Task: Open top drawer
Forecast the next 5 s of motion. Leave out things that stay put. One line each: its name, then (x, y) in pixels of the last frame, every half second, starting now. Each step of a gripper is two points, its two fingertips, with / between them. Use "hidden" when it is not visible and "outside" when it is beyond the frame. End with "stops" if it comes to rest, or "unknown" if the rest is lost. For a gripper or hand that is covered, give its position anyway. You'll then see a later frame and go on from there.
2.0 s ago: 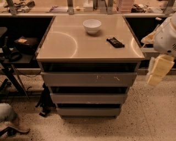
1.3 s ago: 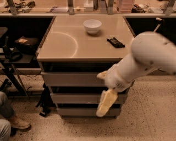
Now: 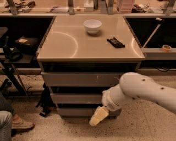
robot gripper with yellow fingers: (92, 124)/(103, 93) (104, 115)/(121, 85) (101, 113)/(113, 80) (99, 111)/(105, 76) (99, 111)/(105, 74) (99, 107)/(104, 72) (97, 102)/(103, 69) (95, 100)/(102, 68) (91, 98)/(98, 68) (87, 97)/(94, 69) (87, 94)/(93, 68)

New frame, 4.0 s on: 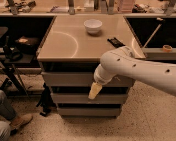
gray drawer with scratched front: (89, 76) (89, 76) (89, 76) (89, 76) (89, 76) (89, 77) (89, 78) (89, 78) stops
robot gripper with yellow fingers: (91, 98)/(98, 68) (87, 97)/(94, 69) (87, 94)/(93, 68) (88, 91)/(94, 68) (90, 88)/(94, 71) (91, 85)/(93, 76) (92, 85)/(93, 77) (93, 86)/(94, 78) (94, 86)/(95, 79) (95, 87)/(96, 80) (95, 87)/(97, 80)

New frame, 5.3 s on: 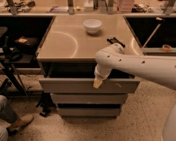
gray drawer with scratched front: (89, 80) (89, 80) (89, 81) (89, 82) (89, 83) (89, 83) stops
robot gripper with yellow fingers: (95, 87)/(97, 81) (96, 89)/(97, 82) (96, 90)/(97, 83) (97, 91)/(98, 85) (100, 91)/(101, 86) (100, 92)/(101, 87) (100, 93)/(101, 88) (102, 94)/(103, 89) (104, 95)/(105, 90) (104, 95)/(105, 89) (103, 95)/(105, 88)

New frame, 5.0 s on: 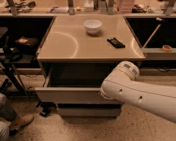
robot gripper with yellow fingers: (103, 95)/(105, 88) (100, 105)/(106, 80) (99, 106)/(105, 76) (99, 103)/(104, 74) (100, 98)/(103, 71) (102, 103)/(106, 74) (104, 103)/(108, 77) (104, 100)/(108, 79) (106, 94)/(107, 84) (107, 93)/(108, 87) (109, 96)/(110, 91)

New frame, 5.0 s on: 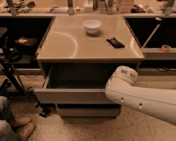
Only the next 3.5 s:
robot gripper with yellow fingers: (109, 96)/(110, 91) (108, 97)/(110, 91) (109, 98)/(110, 93) (110, 99)/(111, 93) (110, 100)/(111, 94) (110, 99)/(112, 93) stops

